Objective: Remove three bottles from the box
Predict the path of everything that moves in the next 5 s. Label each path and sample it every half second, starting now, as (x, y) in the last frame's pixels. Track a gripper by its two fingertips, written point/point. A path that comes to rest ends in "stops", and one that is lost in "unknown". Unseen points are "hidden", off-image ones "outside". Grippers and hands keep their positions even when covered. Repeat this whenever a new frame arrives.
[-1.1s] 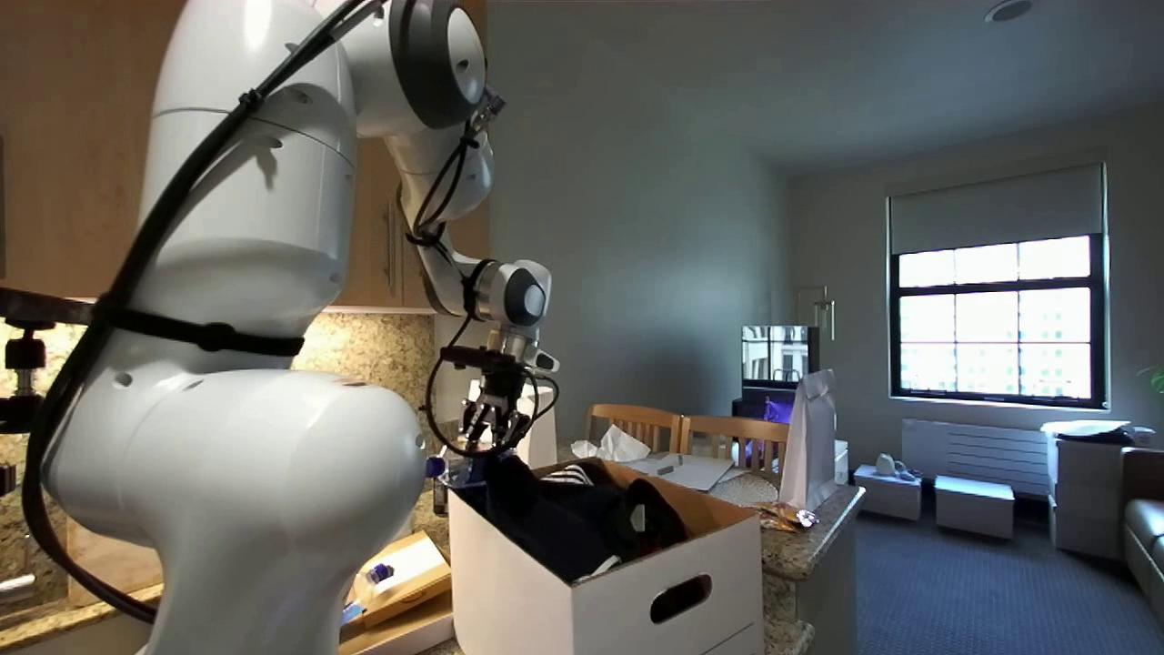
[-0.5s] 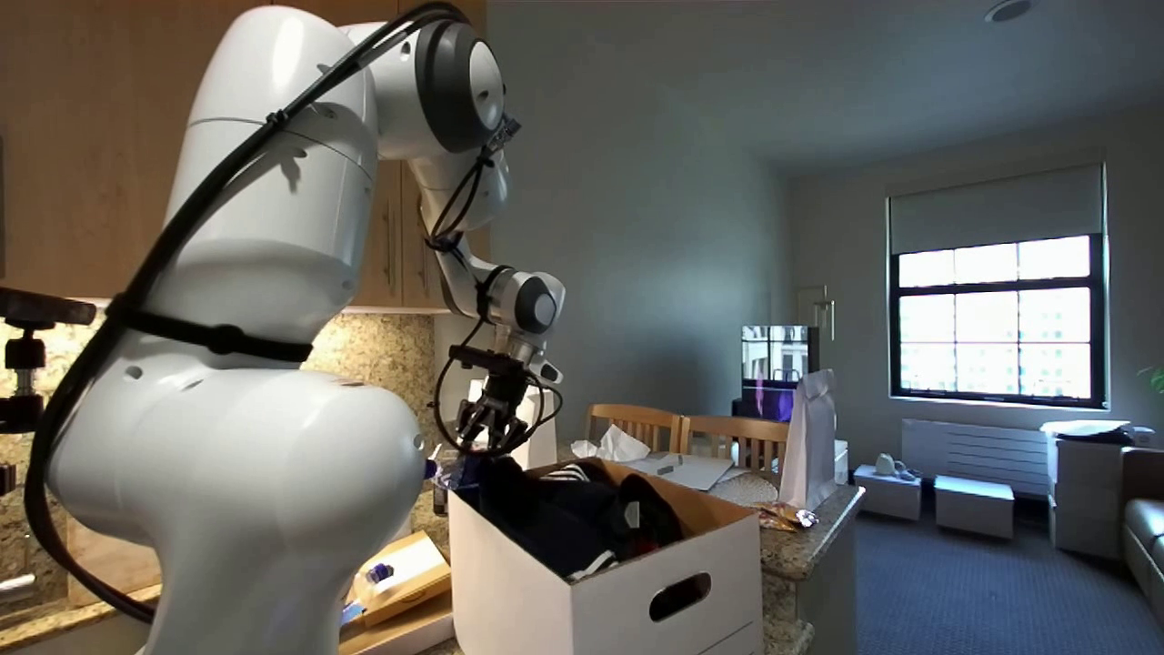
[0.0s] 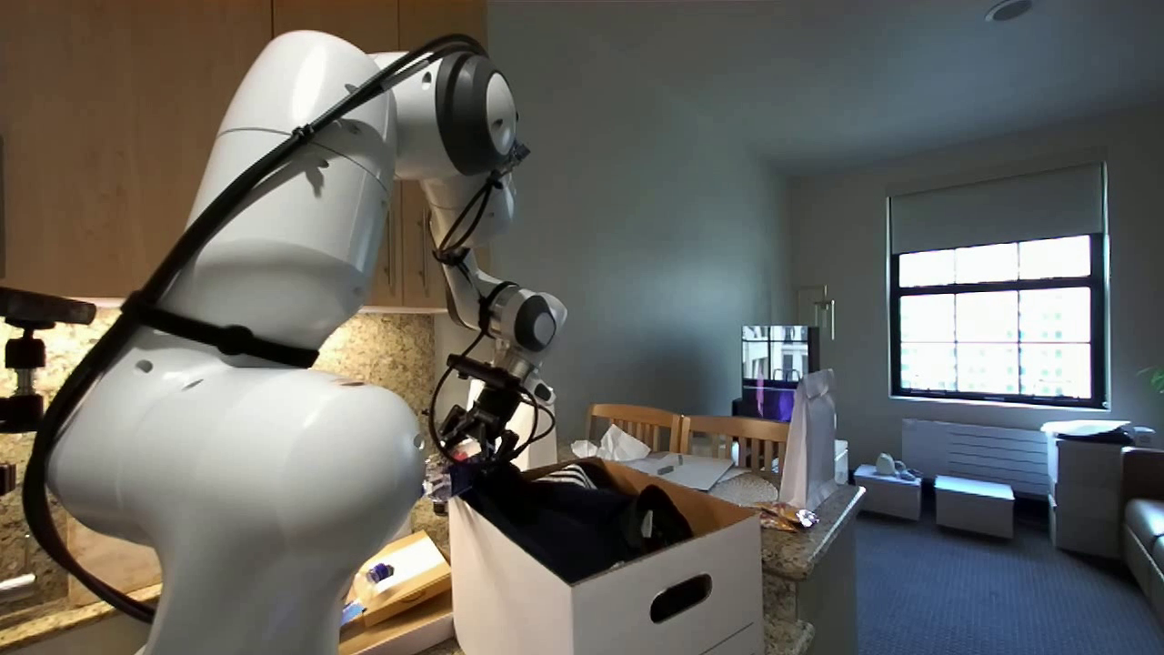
blue plastic package: (460, 479) (457, 478) (438, 464) hidden hidden (364, 610) (366, 624) stops
black cap: (655, 526) (663, 540) (671, 566) (671, 566) (671, 566) (671, 566) (671, 566) (671, 568) stops
gripper: (472, 485)/(440, 468) (464, 483)/(442, 471) (450, 471)/(428, 459) (405, 464)/(379, 453) (364, 498)/(334, 488) (367, 478)/(323, 463) (411, 461)/(370, 446) (464, 467)/(426, 452) (480, 475)/(443, 460) (479, 495)/(447, 473) (546, 504)/(522, 475)

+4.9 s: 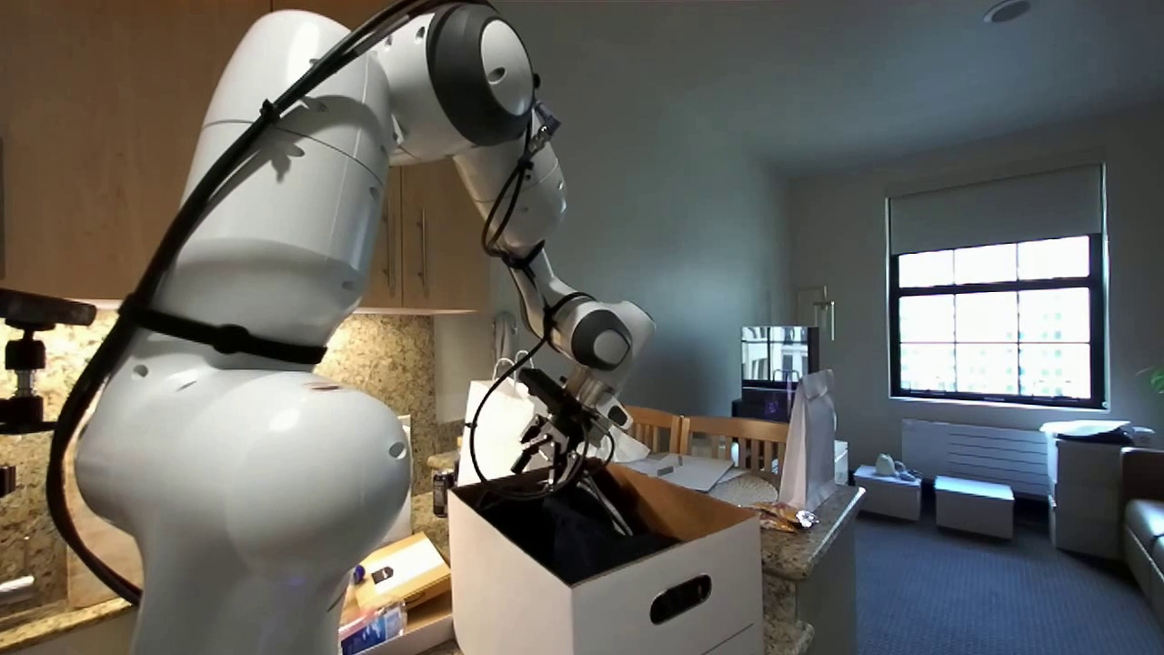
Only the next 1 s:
gripper: (538, 504)/(515, 475) (550, 489)/(525, 466) (538, 436)/(524, 420)

